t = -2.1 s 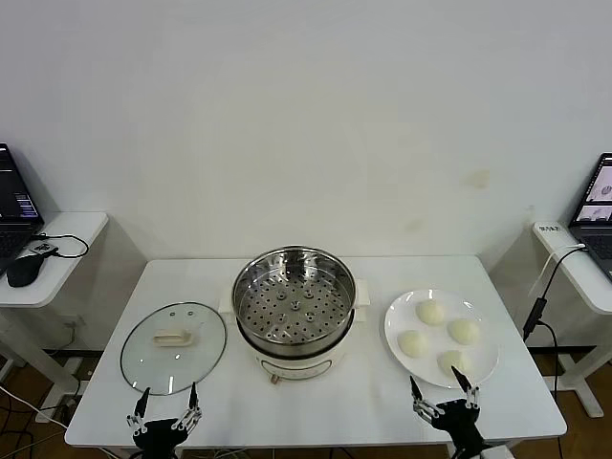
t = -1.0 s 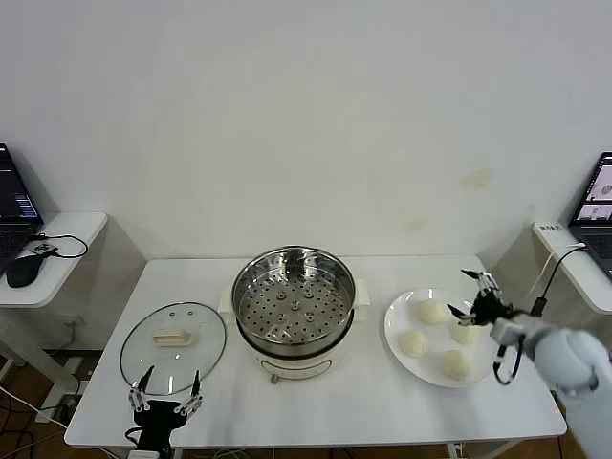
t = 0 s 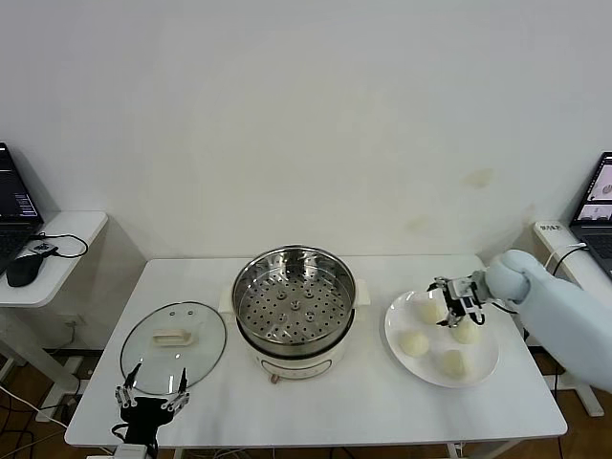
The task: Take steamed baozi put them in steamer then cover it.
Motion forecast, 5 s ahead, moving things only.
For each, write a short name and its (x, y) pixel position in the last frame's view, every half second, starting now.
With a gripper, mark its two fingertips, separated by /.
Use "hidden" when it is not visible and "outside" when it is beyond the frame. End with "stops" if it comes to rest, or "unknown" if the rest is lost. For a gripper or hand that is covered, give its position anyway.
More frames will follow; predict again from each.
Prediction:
white baozi: (431, 312) (431, 312) (431, 312) (426, 303) (401, 265) (367, 237) (305, 249) (287, 270) (286, 275) stops
robot's left gripper: (139, 364)/(183, 368) (137, 362)/(182, 366) (133, 361)/(178, 365) (133, 360)/(178, 364) (135, 357)/(180, 360) (131, 356)/(176, 358) (125, 357)/(171, 357) (122, 356)/(168, 356) (124, 356)/(169, 356) (123, 350)/(169, 351) (124, 348)/(170, 349)
robot's right gripper: (428, 296)/(437, 327) (431, 300)/(439, 327) (431, 301)/(438, 324) (432, 298)/(438, 318) (415, 254)/(421, 276) (350, 219)/(360, 242) (290, 248)/(306, 266) (279, 267)/(298, 280) (275, 262)/(303, 278) (319, 229)/(343, 257) (402, 264)/(419, 298)

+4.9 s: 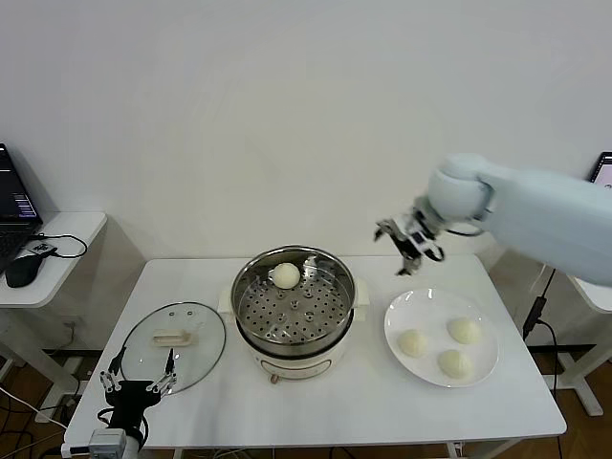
white baozi: (413, 343) (413, 343) (413, 343) (413, 343) (414, 341) (417, 321) (390, 272) (322, 259) (278, 278) (269, 288) (260, 299)
robot's left gripper: (124, 347)/(170, 349) (123, 352)/(169, 354) (116, 352)/(162, 353) (112, 353)/(159, 354) (114, 353)/(160, 354) (112, 351)/(159, 352) (115, 345)/(162, 346) (105, 345)/(153, 346) stops
robot's right gripper: (390, 253)/(408, 286) (425, 306)/(439, 341) (426, 322)/(438, 356) (411, 327)/(421, 358) (410, 333)/(418, 356) (420, 310)/(427, 332) (384, 247)/(390, 271) (308, 247)/(312, 272) (269, 279)/(271, 303) (262, 284)/(265, 317) (306, 256)/(316, 290)

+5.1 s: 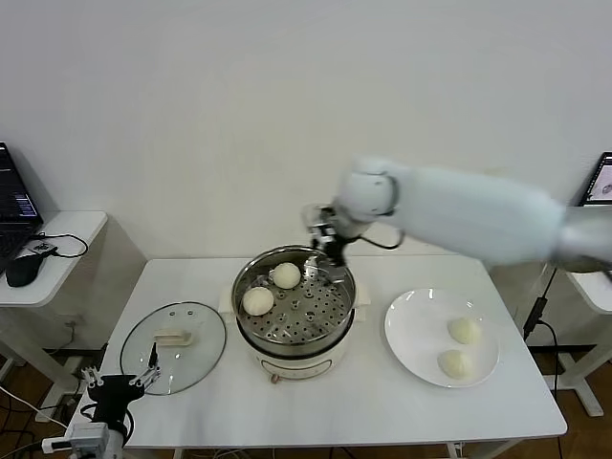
white baozi: (455, 363) (455, 363) (455, 363) (455, 363) (455, 363) (453, 351) (447, 320) (429, 283) (361, 255) (301, 280) (288, 314)
robot's left gripper: (105, 343)/(153, 343) (110, 344)/(158, 345) (111, 352)/(159, 353) (107, 353)/(155, 354) (105, 353)/(153, 354) (105, 353)/(153, 354) (107, 351)/(155, 352) (110, 348)/(158, 349) (101, 352)/(150, 352) (94, 353)/(143, 352) (93, 354)/(143, 352)
robot's right gripper: (326, 254)/(338, 289) (423, 290)/(438, 327) (465, 330)/(480, 367) (462, 344)/(476, 380) (457, 348)/(467, 380) (452, 354)/(458, 379) (454, 339)/(460, 361) (429, 268)/(433, 290) (350, 235)/(356, 258) (293, 275)/(308, 295) (279, 309)/(302, 325)

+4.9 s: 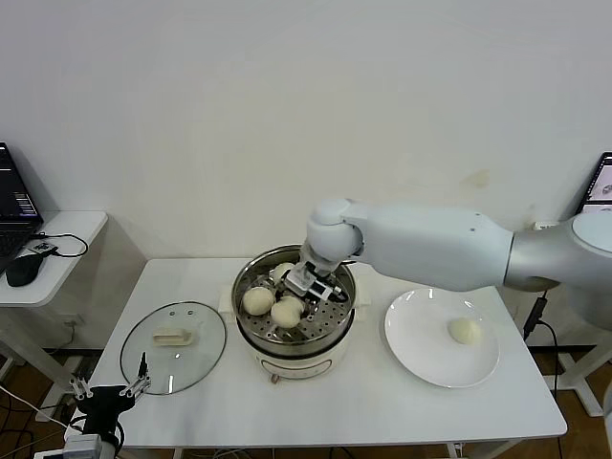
white baozi: (287, 313) (291, 320) (293, 325) stops
white baozi: (465, 331) (465, 331) (465, 331) (465, 331) (465, 331) (465, 331) (465, 331) (465, 331) (465, 329) (468, 317) (428, 273)
robot's left gripper: (93, 354)/(143, 352) (93, 354)/(142, 352) (91, 353)/(140, 351) (98, 347)/(147, 347) (107, 347)/(155, 348) (103, 353)/(151, 354) (104, 355)/(152, 355) (104, 356)/(152, 356) (105, 356)/(153, 356) (106, 354)/(154, 354) (114, 349)/(161, 350)
robot's right gripper: (279, 306)/(301, 322) (281, 314)/(306, 328) (287, 292)/(320, 313) (355, 257)/(375, 290) (437, 271)/(450, 305) (468, 295)/(477, 329) (469, 313)/(477, 345) (465, 318)/(472, 346) (465, 322)/(470, 344) (468, 315)/(472, 336) (433, 265)/(437, 288)

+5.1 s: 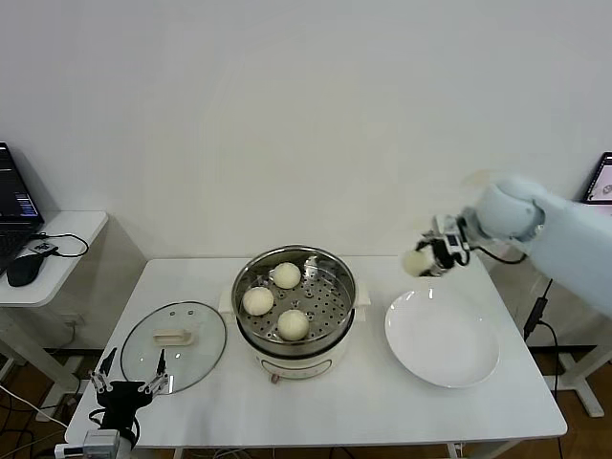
white baozi: (418, 262) (340, 262) (328, 279) (318, 293) stops
robot's left gripper: (114, 348)/(161, 350) (109, 349)/(157, 350) (105, 348)/(153, 349) (106, 347)/(155, 347) (105, 347)/(153, 347) (107, 346)/(155, 346) (111, 349)/(158, 350) (93, 344)/(137, 354) (125, 342)/(145, 363) (154, 327)/(165, 349) (164, 316)/(173, 338)
robot's right gripper: (419, 255)/(423, 279) (345, 252)/(348, 277) (320, 273)/(322, 296) (321, 284)/(322, 307) (321, 267)/(323, 301) (321, 235)/(314, 271) (358, 218)/(332, 247) (452, 256)/(411, 267) (555, 322)/(506, 319) (589, 347)/(536, 341) (597, 360)/(542, 353)

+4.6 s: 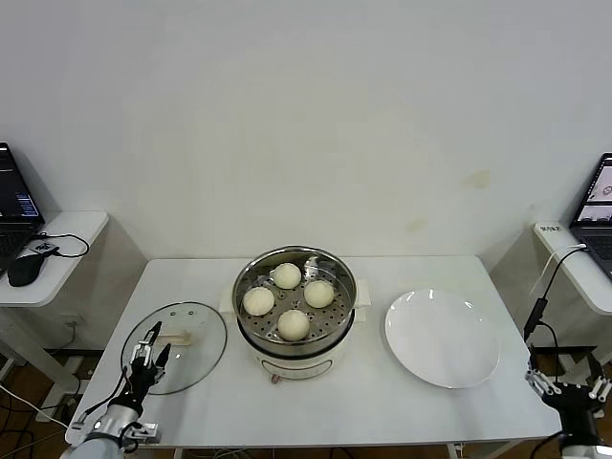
glass lid with cream handle: (173, 348) (173, 348) (173, 348) (173, 348) (171, 348) (146, 341) (136, 325) (180, 306) (240, 297) (268, 290) (286, 290)
robot's left gripper: (157, 324)/(168, 346) (165, 315)/(173, 337) (166, 309)/(173, 331) (168, 307)/(173, 326) (170, 316)/(172, 321) (157, 311)/(158, 313) (118, 294)/(120, 296) (161, 269)/(162, 271) (233, 259)/(234, 261) (260, 249)/(261, 251) (285, 254)/(285, 256)
robot's right gripper: (592, 351)/(538, 344) (597, 361)/(542, 354) (594, 365)/(540, 358) (590, 367)/(537, 361) (588, 366)/(535, 360) (583, 362)/(529, 357) (567, 353)/(515, 351) (537, 353)/(489, 352) (505, 356)/(461, 357) (487, 363)/(446, 364) (485, 369)/(444, 372)

